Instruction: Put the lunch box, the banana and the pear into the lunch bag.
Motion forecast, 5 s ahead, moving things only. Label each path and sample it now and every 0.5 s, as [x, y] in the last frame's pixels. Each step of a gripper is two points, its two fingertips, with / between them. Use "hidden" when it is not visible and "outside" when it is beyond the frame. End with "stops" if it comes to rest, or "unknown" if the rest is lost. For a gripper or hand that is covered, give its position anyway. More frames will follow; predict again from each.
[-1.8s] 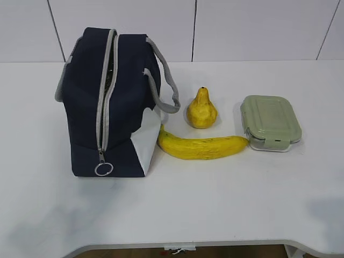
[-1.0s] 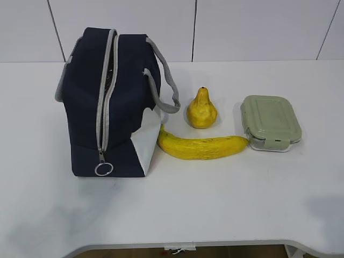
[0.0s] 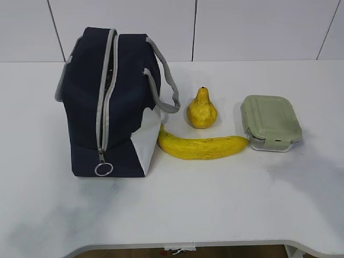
robot's right gripper: outside outside outside outside outside [341, 96]/outside [305, 103]/[314, 119] [293, 108]/[302, 122] [284, 114]/[293, 129] [278, 113]/[287, 128] [278, 114]/[285, 126]

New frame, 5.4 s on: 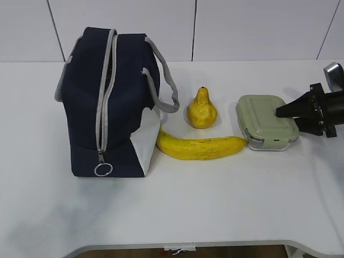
navy lunch bag: [111, 105] [109, 105] [109, 105] [109, 105] [109, 105] [109, 105] [109, 105] [109, 105] [110, 103] [111, 99] [110, 98]
lunch box with green lid: [267, 123] [267, 121] [275, 119] [287, 93] [293, 64] [264, 42] [211, 29] [170, 26] [148, 33] [140, 55] [136, 77]
robot's left gripper: outside outside outside outside outside outside/[2, 61] [38, 49]/[56, 39] [69, 76]/[84, 66] [76, 74]/[77, 74] [84, 53]/[85, 52] [85, 51]/[85, 51]
robot's right gripper: [278, 114]/[285, 125] [279, 114]/[285, 126] [287, 112]/[295, 124] [299, 81]/[307, 93] [309, 49]/[317, 63] [281, 29]/[287, 46] [220, 14]/[226, 34] [188, 7]/[196, 27] [161, 12]/[171, 31] [157, 62]/[170, 72] [148, 63]/[161, 74]

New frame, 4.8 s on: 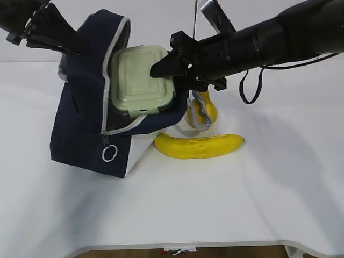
navy lunch bag: [111, 98] [109, 98] [106, 101] [106, 106] [106, 110] [106, 111] [106, 111] [105, 110] stops
lunch box with green lid: [142, 81] [123, 78] [110, 95] [108, 105] [107, 111] [105, 114] [104, 115] [103, 116] stops
yellow banana: [197, 146] [197, 146] [199, 146] [202, 146] [204, 147] stops
robot's left gripper: [85, 51]/[85, 50] [85, 51]/[85, 51] [71, 66]/[72, 66] [71, 81]/[72, 81] [71, 81]/[72, 81] [70, 82]/[71, 82] [69, 82]/[70, 82] [69, 82]/[70, 82] [69, 83]/[70, 83] [68, 83]/[69, 83] [65, 85]/[66, 85]
robot's right gripper: [154, 72]/[166, 82] [124, 73]/[138, 83] [119, 88]/[131, 98] [121, 102]/[133, 111] [121, 107]/[133, 116] [116, 106]/[131, 118] [116, 103]/[133, 113] [133, 89]/[152, 94] [144, 63]/[166, 68] [181, 83]/[204, 82] [207, 96]/[220, 82]

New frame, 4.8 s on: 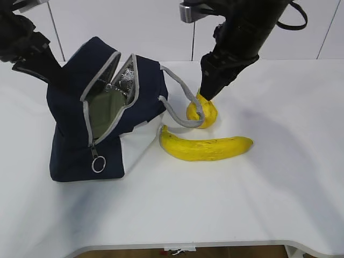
yellow banana: [205, 148] [205, 148] [205, 148] [205, 148] [205, 148] [207, 149] [207, 150] [209, 154] [210, 159] [214, 166] [218, 175]
robot's right gripper: [204, 96]/[219, 83] [209, 97]/[221, 82] [214, 122]/[221, 105] [208, 140]/[212, 123] [207, 149]/[210, 132] [204, 159]/[207, 144] [200, 160]/[205, 145] [199, 158]/[203, 147] [198, 156]/[203, 149] [186, 148]/[194, 144] [176, 147]/[186, 144]

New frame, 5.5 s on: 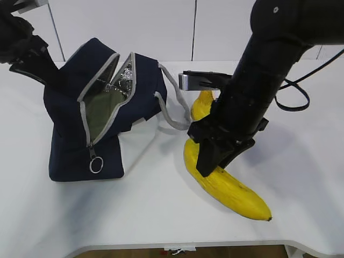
navy lunch bag: [102, 110] [104, 108] [106, 107] [106, 107] [107, 105] [110, 103] [110, 102] [108, 103] stops
lunch box with green lid: [101, 117] [102, 116] [104, 116] [104, 116] [108, 115] [113, 114] [113, 113] [110, 113] stops
yellow banana: [223, 184] [177, 132] [132, 80] [117, 74] [117, 87] [120, 95] [115, 94] [106, 95] [103, 97] stops
robot's left gripper: [63, 87]/[64, 87] [67, 84]/[67, 84] [79, 75]/[80, 75] [79, 75]/[80, 75] [80, 73]/[81, 73] [90, 63]/[90, 62] [89, 63]/[90, 62] [85, 67]/[86, 67] [83, 69]/[84, 69] stops
robot's right gripper: [201, 170]/[212, 167] [191, 108]/[204, 107] [123, 44]/[135, 52] [110, 49]/[120, 57] [113, 75]/[123, 79] [113, 87]/[122, 90] [99, 82]/[120, 88] [136, 75]/[157, 73] [202, 58]/[227, 51] [202, 86]/[226, 81] [195, 93]/[218, 90]

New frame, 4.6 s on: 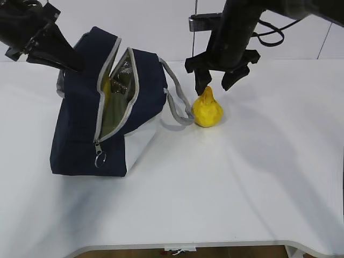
lunch box with green lid: [107, 114] [107, 114] [107, 114] [107, 114] [107, 114] hidden hidden hidden [100, 119] stops
yellow banana: [103, 97] [103, 97] [103, 97] [103, 97] [103, 97] [101, 100] [99, 103] [98, 104] [98, 103] stops
yellow pear: [207, 109] [207, 109] [207, 109] [207, 109] [212, 101] [176, 85] [131, 69] [109, 73] [112, 96] [110, 104] [110, 103]
robot's left gripper: [83, 70]/[84, 69] [83, 70]/[84, 69] [83, 69]/[84, 69] [83, 69]/[83, 69] [82, 70]/[83, 70] [73, 79]/[74, 78] [70, 80]/[71, 80] [70, 80]/[71, 80] [73, 78]/[73, 77] stops
robot's right gripper: [200, 92]/[223, 88] [195, 92]/[217, 88] [198, 93]/[216, 90] [198, 101]/[215, 98] [206, 97]/[218, 94] [181, 49]/[194, 50] [138, 37]/[151, 41] [111, 58]/[124, 62] [105, 78]/[124, 81] [127, 64]/[151, 64] [140, 78]/[164, 77]

